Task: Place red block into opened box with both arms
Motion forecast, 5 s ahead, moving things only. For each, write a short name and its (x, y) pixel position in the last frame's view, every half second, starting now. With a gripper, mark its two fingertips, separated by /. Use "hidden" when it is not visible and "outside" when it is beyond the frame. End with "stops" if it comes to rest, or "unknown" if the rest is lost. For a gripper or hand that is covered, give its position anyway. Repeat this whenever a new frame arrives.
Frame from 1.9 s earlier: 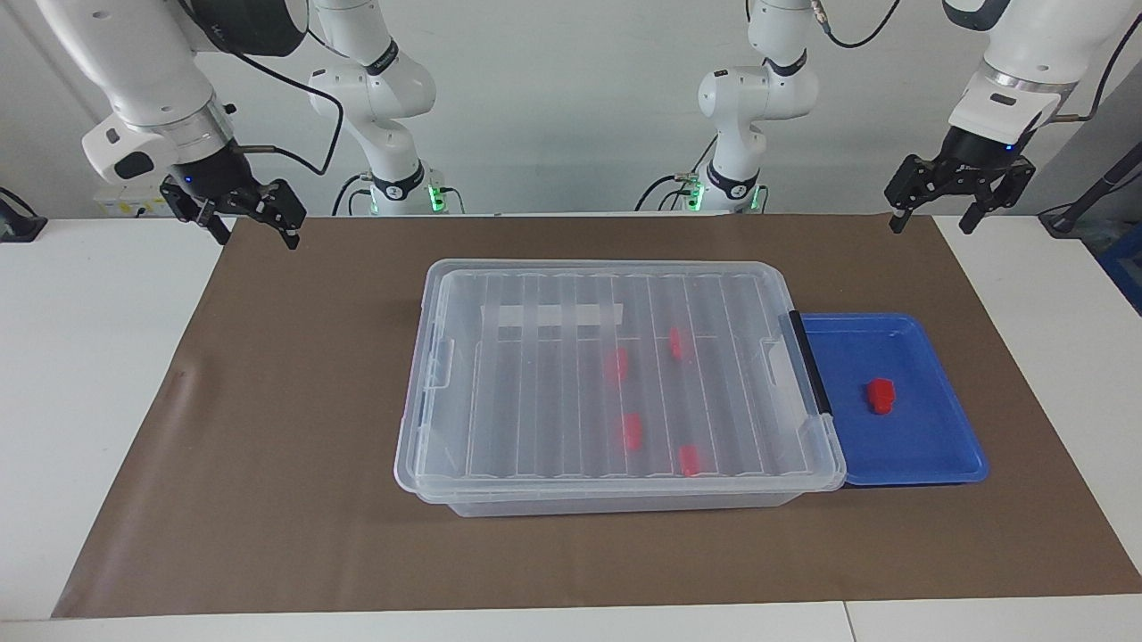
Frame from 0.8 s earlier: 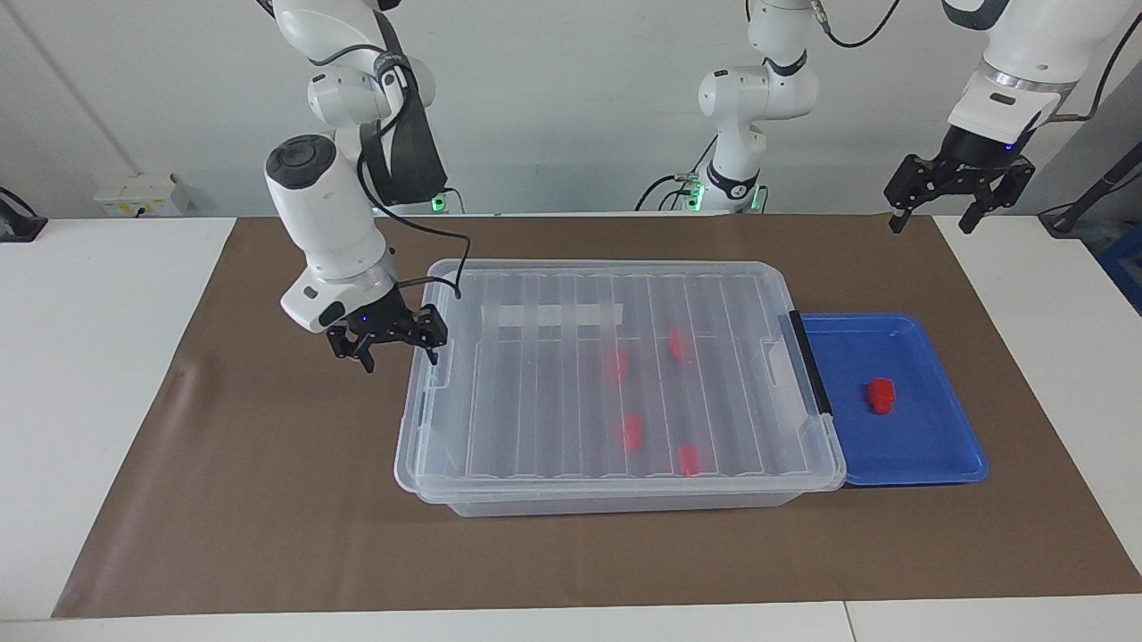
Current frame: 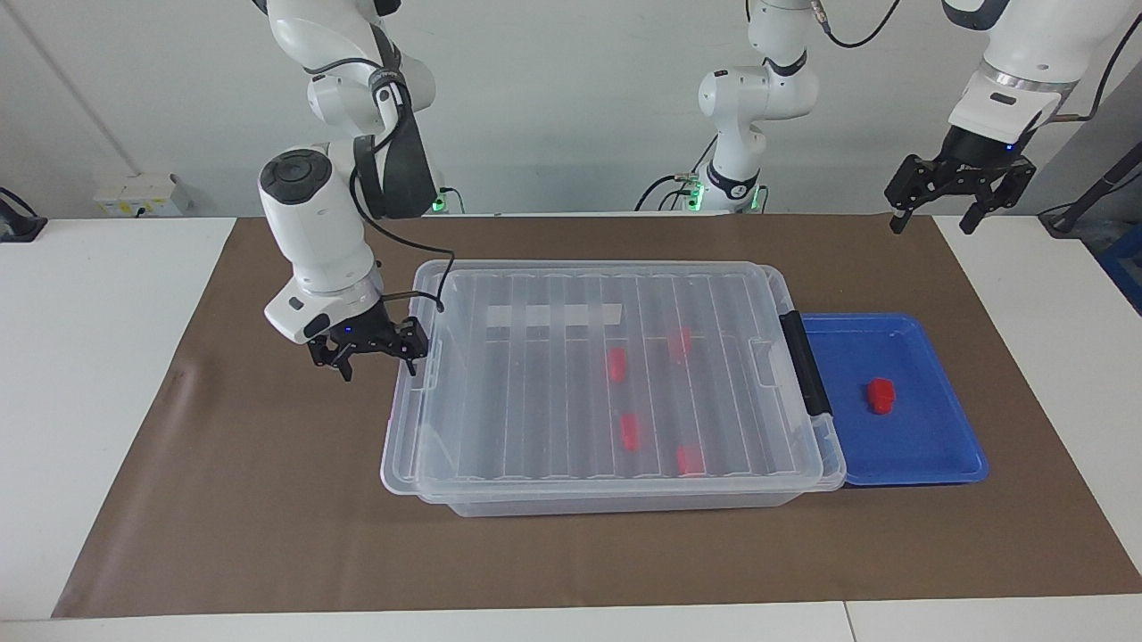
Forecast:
clear plastic box lid: (600, 374) (568, 374) (539, 374) (511, 376) (486, 376) (464, 376) stops
robot's left gripper: (901, 228)/(967, 227) (903, 230)/(968, 230) (905, 238)/(972, 237) (879, 246)/(941, 247) (887, 276)/(951, 278) (881, 313)/(939, 315) (892, 348)/(946, 351) (871, 372)/(922, 377) (867, 382)/(917, 387) (863, 387)/(913, 392) (876, 393)/(894, 394)
robot's right gripper: (352, 376)/(411, 372) (321, 378)/(382, 376) (292, 378)/(352, 379) (264, 379)/(325, 380) (237, 378)/(299, 380) (215, 377)/(279, 378) (203, 372)/(269, 374) (189, 309)/(258, 311) (215, 250)/(280, 254) stops

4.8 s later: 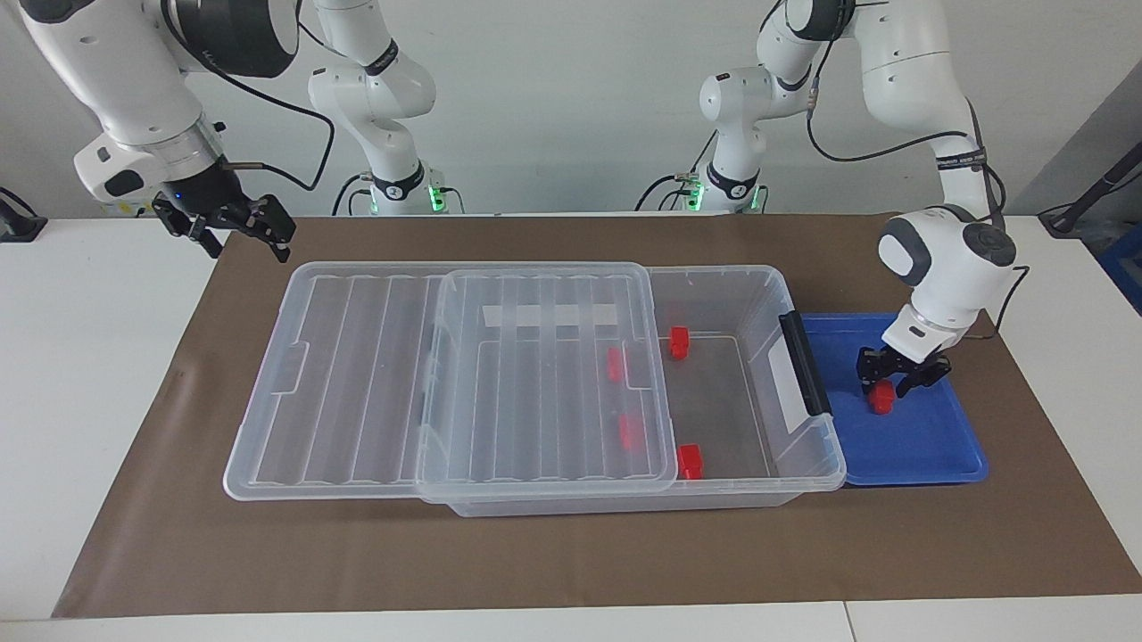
red block: (880, 396) (884, 395) (895, 376) (872, 356) (806, 350) (769, 361) (744, 377) (723, 401) (715, 416) stops
robot's left gripper: (869, 391)/(903, 394) (877, 390)/(896, 392) (897, 367)/(917, 370) (865, 344)/(885, 345) (796, 342)/(814, 339) (757, 355)/(775, 352) (732, 374)/(751, 371) (710, 400)/(727, 397) (705, 414)/(722, 411) (701, 420)/(721, 416) (693, 415)/(740, 407)

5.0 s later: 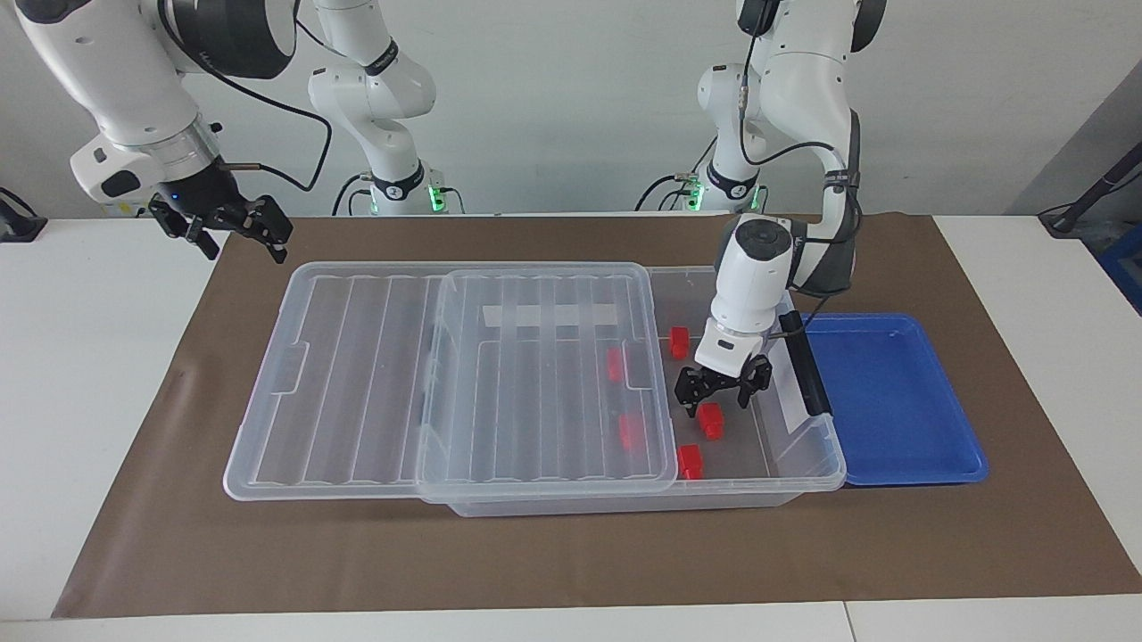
clear plastic box lid: (459, 376) (459, 376) (459, 376) (459, 376) (459, 376) (464, 376) (501, 376) (561, 374) (597, 374) (609, 374) (614, 374)
robot's left gripper: (694, 414)/(741, 406) (717, 375)/(767, 363) (742, 332)/(796, 315) (842, 301)/(899, 286) (872, 284)/(931, 270) (873, 259)/(932, 245) (888, 249)/(948, 238) (876, 240)/(933, 235) stops
robot's right gripper: (216, 254)/(280, 258) (234, 265)/(256, 266) (223, 290)/(224, 290) (212, 356)/(213, 356) (205, 388)/(206, 388) (248, 394)/(248, 394) (295, 396)/(296, 396) (358, 393)/(359, 393) (391, 389)/(391, 388) (401, 387)/(401, 387) (351, 373)/(389, 369)

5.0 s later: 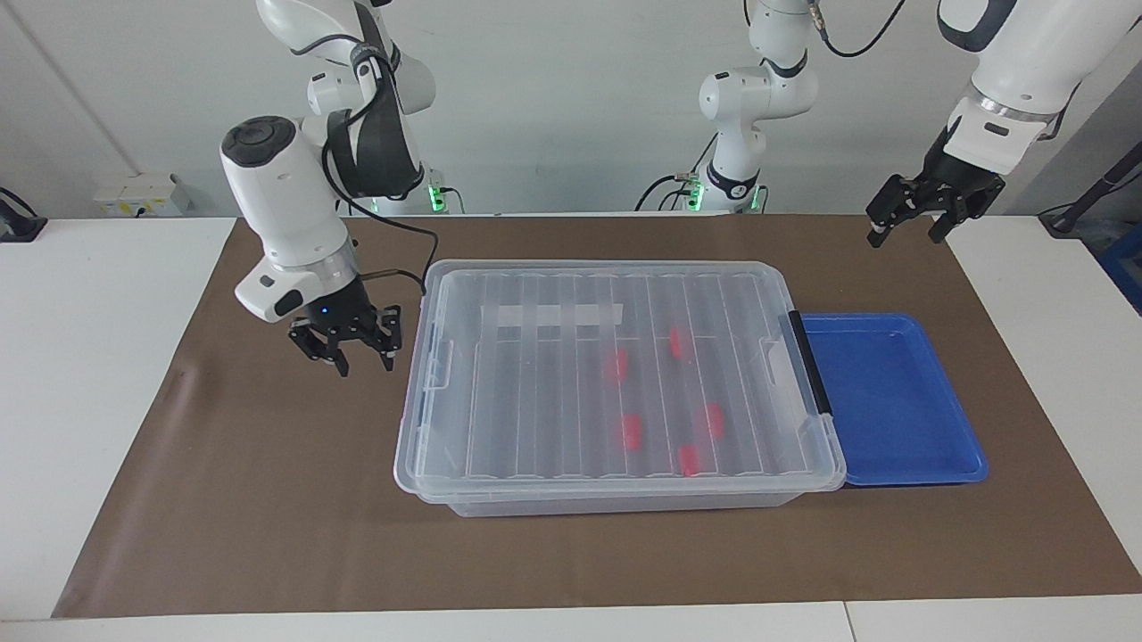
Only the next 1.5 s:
robot's right gripper: (346, 370)/(386, 365) (265, 269)/(330, 272) (220, 219)/(285, 227) (220, 224)/(286, 229)

